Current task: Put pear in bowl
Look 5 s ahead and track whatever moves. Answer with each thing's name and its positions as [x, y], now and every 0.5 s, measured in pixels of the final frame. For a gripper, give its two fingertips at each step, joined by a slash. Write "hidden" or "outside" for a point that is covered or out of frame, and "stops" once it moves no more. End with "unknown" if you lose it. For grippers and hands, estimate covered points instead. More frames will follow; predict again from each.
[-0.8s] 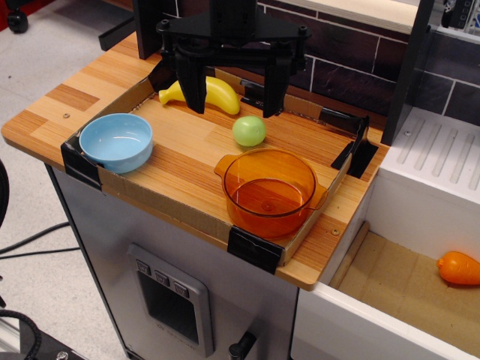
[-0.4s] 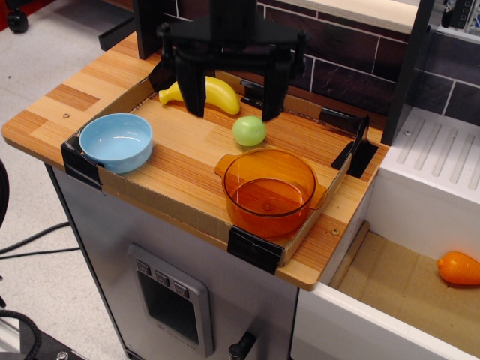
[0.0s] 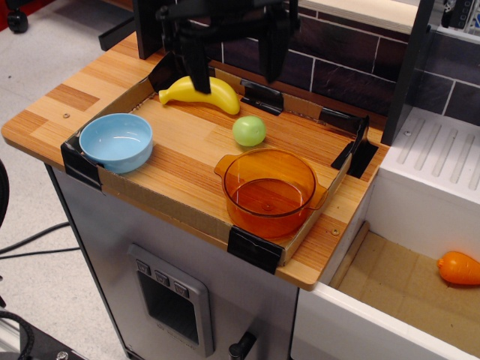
green pear: [249, 131] [249, 131] [249, 131] [249, 131] [249, 131] [251, 129] [246, 114] [218, 76] [152, 96] [122, 121] [120, 139]
black gripper: [204, 92]/[271, 81] [213, 70]/[261, 47] [218, 79]/[261, 56] [223, 105]/[266, 84] [228, 133]/[272, 114] [239, 148]/[277, 132] [243, 139]/[273, 124] [213, 104]/[246, 85] [143, 127]/[182, 108] [107, 146]/[151, 126] [101, 152]/[148, 131]

